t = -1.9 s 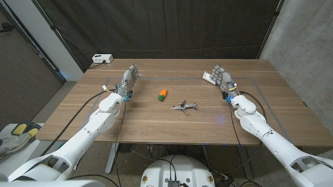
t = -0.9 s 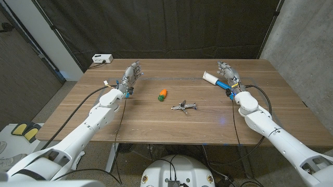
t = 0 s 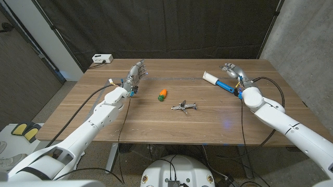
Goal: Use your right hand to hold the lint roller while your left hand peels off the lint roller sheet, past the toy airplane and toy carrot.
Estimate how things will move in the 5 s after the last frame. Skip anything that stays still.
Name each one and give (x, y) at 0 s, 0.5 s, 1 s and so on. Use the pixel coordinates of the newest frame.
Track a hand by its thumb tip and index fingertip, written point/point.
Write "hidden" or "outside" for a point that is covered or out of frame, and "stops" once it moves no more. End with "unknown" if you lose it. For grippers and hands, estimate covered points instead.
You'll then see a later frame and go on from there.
lint roller with blue handle: (217, 82) (217, 82) (217, 82) (217, 82) (217, 82) (217, 82) (217, 82) (216, 81) (215, 80) (214, 78) (216, 74)
right robot hand: (222, 68)/(222, 66) (220, 71)/(225, 68) (219, 75)/(226, 71) (218, 79)/(226, 74) (218, 81)/(225, 77) (218, 83)/(225, 79) (218, 85)/(225, 80) (217, 86)/(223, 80) (216, 86)/(221, 79) (215, 84)/(220, 76) (217, 79)/(223, 74)

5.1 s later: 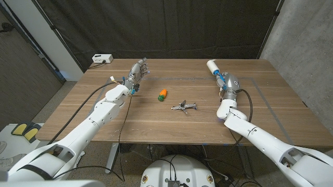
lint roller with blue handle: (217, 73) (211, 75) (210, 73) (207, 79) (206, 81) (204, 79) (203, 80) (202, 80) (207, 90) stops
left robot hand: (142, 61) (142, 60) (141, 60) (144, 59) (148, 58) (149, 58) (150, 57) (150, 57) stops
right robot hand: (218, 77)/(224, 73) (221, 76)/(222, 72) (220, 74)/(221, 70) (219, 74)/(216, 69) (218, 72)/(214, 66) (217, 72)/(213, 66) (215, 72)/(212, 66) (215, 73)/(211, 68) (218, 76)/(216, 72) (219, 81)/(219, 77) (216, 84)/(218, 80)

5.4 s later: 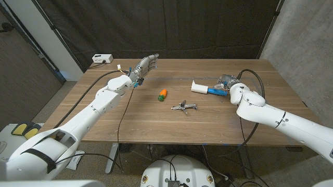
lint roller with blue handle: (207, 90) (207, 90) (207, 90) (207, 89) (208, 89) (208, 88) (205, 86) (210, 77) (215, 73) (220, 69) (223, 67)
right robot hand: (214, 87)/(218, 82) (213, 89)/(217, 84) (211, 92)/(215, 86) (211, 93)/(214, 87) (211, 93)/(214, 87) (210, 94)/(213, 86) (207, 91)/(211, 83) (211, 83)/(216, 76) (216, 81)/(221, 75) (219, 78)/(223, 74) (223, 75)/(220, 76)

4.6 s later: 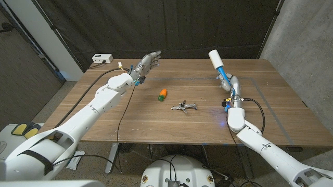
lint roller with blue handle: (221, 69) (223, 66) (227, 65) (220, 62) (212, 58) (214, 57) (210, 58) stops
left robot hand: (155, 54) (159, 53) (164, 51) (171, 48) (177, 44) (187, 49) (190, 47) (192, 47) (192, 46) (191, 44) (190, 42)
right robot hand: (220, 77)/(224, 74) (224, 74)/(219, 76) (228, 71)/(222, 74) (221, 67)/(216, 71) (214, 63)/(211, 68) (215, 62)/(212, 68) (212, 63)/(209, 68) stops

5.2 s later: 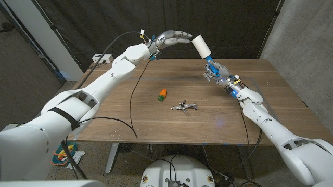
left robot hand: (190, 42) (192, 42) (193, 40) (194, 38) (193, 37) (193, 39) (193, 39) (194, 39) (194, 38) (196, 38) (195, 41)

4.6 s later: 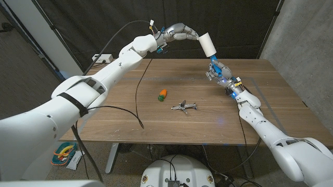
left robot hand: (197, 38) (195, 42) (191, 44) (187, 45) (184, 46) (186, 41) (190, 29) (193, 32) (193, 36) (193, 38) (192, 40)

